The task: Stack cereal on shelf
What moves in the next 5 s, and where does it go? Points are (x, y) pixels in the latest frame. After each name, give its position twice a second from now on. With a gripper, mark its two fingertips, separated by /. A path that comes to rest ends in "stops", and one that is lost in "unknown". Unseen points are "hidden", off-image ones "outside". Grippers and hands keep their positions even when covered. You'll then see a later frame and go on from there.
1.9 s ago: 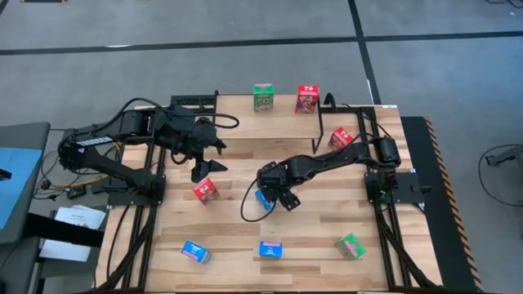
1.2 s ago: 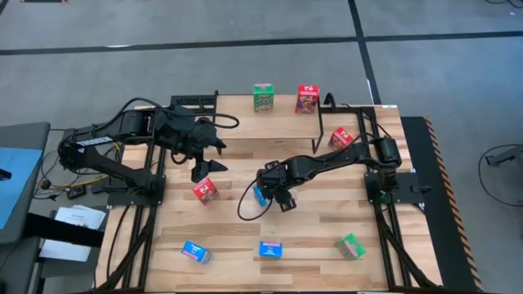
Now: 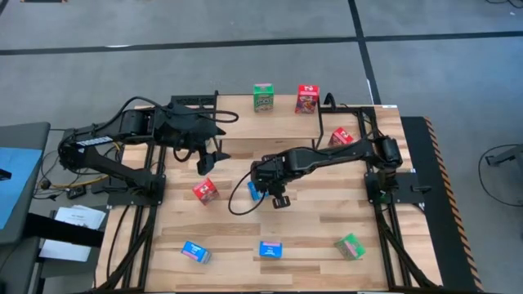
blue cereal box: (261, 191) (264, 189) (267, 187) (270, 185) (271, 190) (273, 196) (273, 196) (273, 196) (273, 196) hidden (273, 196)
robot's left gripper: (226, 134)/(230, 155) (226, 133)/(230, 155) (226, 133)/(230, 154) (235, 133)/(235, 157) (242, 145)/(237, 169) (247, 151)/(243, 174) (244, 153)/(239, 176) (230, 153)/(223, 177) (226, 154)/(219, 178) stops
robot's right gripper: (269, 190)/(268, 185) (265, 188)/(263, 182) (268, 186)/(266, 179) (276, 185)/(274, 178) (278, 175)/(276, 167) (277, 171)/(276, 167) (285, 176)/(284, 169) (284, 192)/(284, 177) (279, 205)/(277, 191) (276, 200)/(275, 185) (275, 193)/(274, 179)

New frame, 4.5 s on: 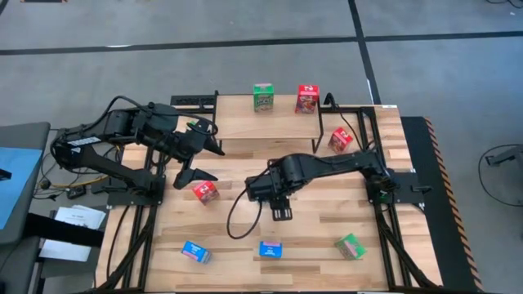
robot's right gripper: (276, 200)/(275, 185) (275, 193)/(274, 179) (294, 187)/(294, 173) (295, 186)/(297, 173) (284, 190)/(286, 177) (274, 194)/(277, 181) (273, 200)/(276, 187) (274, 202)/(277, 182) (274, 205)/(277, 186) (274, 202)/(276, 188) (274, 201)/(276, 191)

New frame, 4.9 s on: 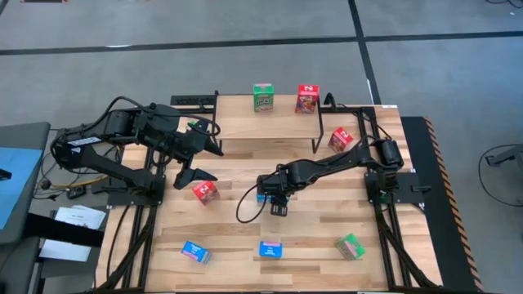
blue cereal box: (273, 196) (266, 199) (261, 201) (262, 196) (262, 187) (260, 178) (259, 168) (259, 167) (261, 166) (253, 160) (244, 154)
robot's left gripper: (223, 155)/(217, 179) (223, 155)/(217, 179) (224, 153)/(218, 177) (226, 147)/(223, 171) (231, 150)/(230, 173) (244, 154)/(241, 177) (251, 151)/(250, 174) (251, 156)/(250, 171) (250, 156)/(250, 170) (250, 159)/(249, 168) (248, 143)/(248, 155)
robot's right gripper: (274, 200)/(276, 191) (267, 204)/(268, 193) (264, 205)/(264, 194) (265, 202)/(265, 189) (271, 188)/(271, 175) (267, 177)/(268, 164) (265, 175)/(266, 162) (265, 175)/(266, 162) (265, 175)/(267, 158) (266, 175)/(268, 157) (271, 173)/(273, 155)

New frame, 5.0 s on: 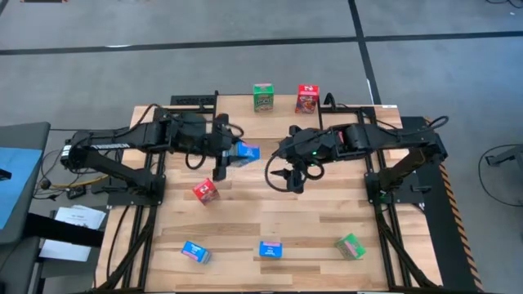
blue cereal box: (244, 154) (240, 137) (236, 120) (231, 103) (230, 100) stops
robot's left gripper: (248, 143)/(248, 155) (241, 111)/(242, 122) (238, 94)/(239, 103) (231, 90)/(234, 97) (230, 86)/(232, 92) (229, 85)/(231, 91) (228, 85)/(231, 92) (227, 84)/(231, 92) (223, 79)/(226, 88) (219, 98)/(223, 107) (223, 109)/(227, 119)
robot's right gripper: (271, 173)/(273, 155) (284, 169)/(286, 151) (288, 170)/(289, 152) stops

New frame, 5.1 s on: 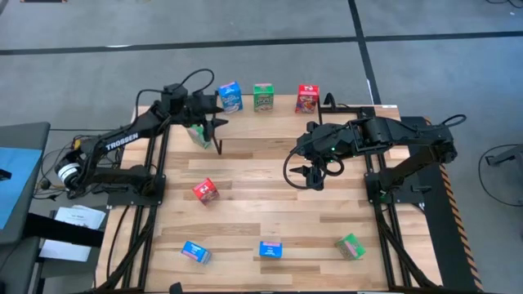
robot's left gripper: (225, 110)/(228, 120) (225, 109)/(230, 119) (226, 106)/(231, 116) (226, 105)/(232, 114) (228, 106)/(234, 116) (228, 107)/(234, 117) (229, 125)/(230, 137) (231, 141)/(231, 154) (232, 152)/(230, 165) stops
robot's right gripper: (290, 171)/(291, 153) (290, 171)/(291, 153) (290, 171)/(291, 153) (290, 171)/(291, 153) (290, 171)/(292, 153) (295, 172)/(297, 154) (308, 170)/(311, 153) (325, 153)/(333, 138) (340, 150)/(350, 138) (340, 136)/(354, 127) (346, 125)/(361, 118)

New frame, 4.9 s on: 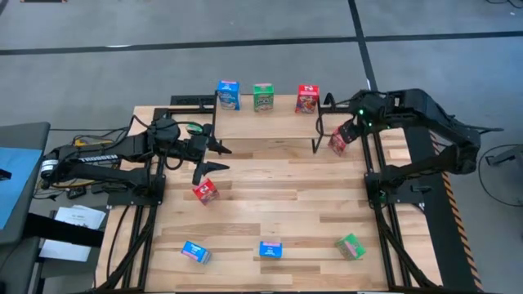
robot's right gripper: (344, 128)/(359, 121) (343, 128)/(357, 121) (342, 131)/(356, 123) (346, 139)/(359, 130) (344, 142)/(357, 134) (342, 143)/(354, 135) (340, 142)/(352, 134) (340, 143)/(353, 134) (340, 144)/(352, 136) (343, 144)/(352, 138) (345, 147)/(353, 140)

